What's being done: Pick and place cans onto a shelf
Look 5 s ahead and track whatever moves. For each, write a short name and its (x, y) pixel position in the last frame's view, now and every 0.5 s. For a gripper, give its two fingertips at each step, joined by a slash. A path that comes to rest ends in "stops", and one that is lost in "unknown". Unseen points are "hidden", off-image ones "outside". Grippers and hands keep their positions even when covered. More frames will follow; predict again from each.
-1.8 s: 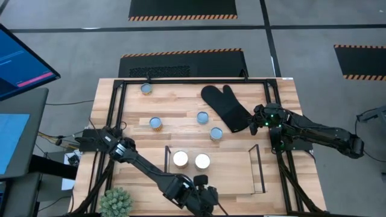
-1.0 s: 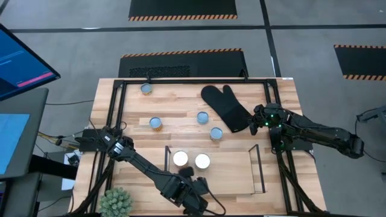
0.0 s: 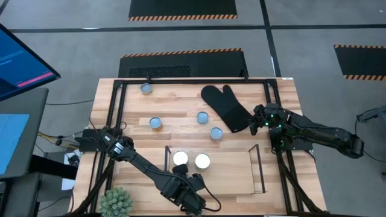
robot's left gripper: (192, 187)/(192, 187) (212, 170)/(212, 170) (191, 139)/(191, 139) (209, 151)/(209, 151) (195, 136)/(195, 136) (182, 142)/(182, 142) (180, 148)/(180, 148) (180, 151)/(180, 151) (190, 145)/(190, 145) (218, 150)/(218, 150) (218, 158)/(218, 158)

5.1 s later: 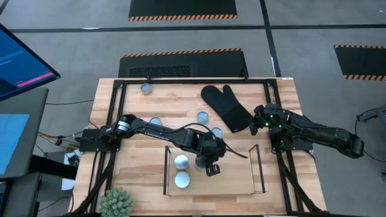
robot's left gripper: (217, 158)/(217, 158) (213, 158)/(213, 158) (211, 123)/(211, 123) (171, 100)/(171, 100) (156, 93)/(156, 93) (153, 85)/(153, 85) (152, 73)/(152, 73) (147, 81)/(147, 81) (150, 83)/(152, 83) stops
robot's right gripper: (243, 121)/(243, 121) (243, 121)/(243, 121) (238, 118)/(239, 118) (239, 108)/(239, 107) (237, 112)/(237, 112) (237, 113)/(237, 112) (237, 116)/(238, 116) (238, 115)/(238, 115) (238, 116)/(239, 116) stops

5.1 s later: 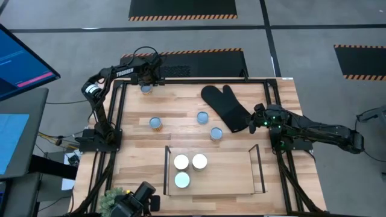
small can with yellow-green label: (147, 89) (147, 89) (147, 89) (148, 90) (153, 90) hidden (212, 127) (229, 136) (230, 163) (225, 166) (224, 168)
robot's left gripper: (148, 85)/(153, 85) (149, 87)/(154, 87) (149, 89)/(154, 90) (151, 92)/(152, 92) (158, 91)/(158, 91) (185, 102)/(185, 102) (211, 129)/(211, 129) (228, 141)/(228, 141) (229, 166)/(229, 166) (224, 168)/(224, 168) (224, 165)/(224, 166)
robot's right gripper: (239, 119)/(240, 118) (239, 119)/(240, 119) (239, 119)/(240, 119) (239, 119)/(240, 119) (240, 120)/(240, 120) (240, 120)/(240, 120) (240, 120)/(240, 120) (240, 112)/(240, 112) (240, 107)/(240, 107) stops

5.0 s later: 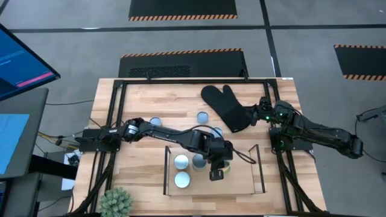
small can with orange label: (156, 124) (156, 124) hidden hidden (156, 124) (159, 124) (185, 126) (191, 127) stops
robot's left gripper: (224, 165)/(224, 166) (230, 155)/(231, 158) (206, 129)/(207, 132) (175, 113)/(175, 114) (154, 122)/(155, 123) (145, 122)/(146, 122) (181, 118)/(181, 118) (173, 117)/(173, 117) (161, 118)/(161, 118) (155, 108)/(155, 108) (156, 105)/(156, 105)
robot's right gripper: (240, 107)/(240, 107) (240, 106)/(240, 106) (245, 109)/(245, 108) (238, 108)/(238, 107) (232, 108)/(232, 107) (225, 112)/(225, 111) (226, 113)/(226, 112) (226, 125)/(226, 124) (223, 146)/(223, 145) (223, 160)/(222, 160) (221, 166)/(220, 166)

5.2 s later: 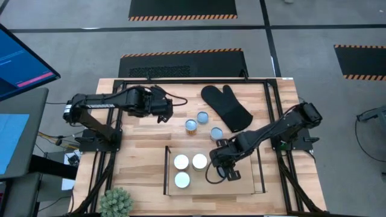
robot's left gripper: (158, 101)/(158, 101) (162, 96)/(162, 96) stops
robot's right gripper: (222, 167)/(221, 167) (221, 170)/(221, 169) (221, 171)/(221, 170) (223, 170)/(223, 170) (223, 170)/(223, 169) (224, 169)/(224, 169) (228, 168)/(228, 167) (236, 159)/(236, 158) (241, 157)/(241, 156) stops

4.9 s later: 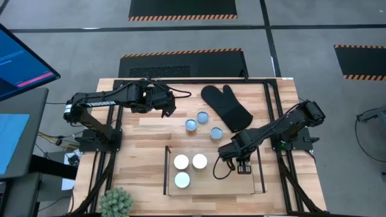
small can with light blue label: (203, 118) (203, 118) (203, 118) (203, 118) (203, 119) (202, 122) (202, 125) (212, 134) (221, 142) hidden hidden
robot's right gripper: (242, 159)/(242, 158) (218, 139)/(218, 138) (202, 119)/(203, 117) (202, 118)/(204, 114) (201, 121)/(202, 118) (201, 117)/(202, 114) (204, 124)/(205, 122) (215, 117)/(215, 117) (223, 138)/(223, 138) (234, 166)/(234, 166) (241, 175)/(241, 175)

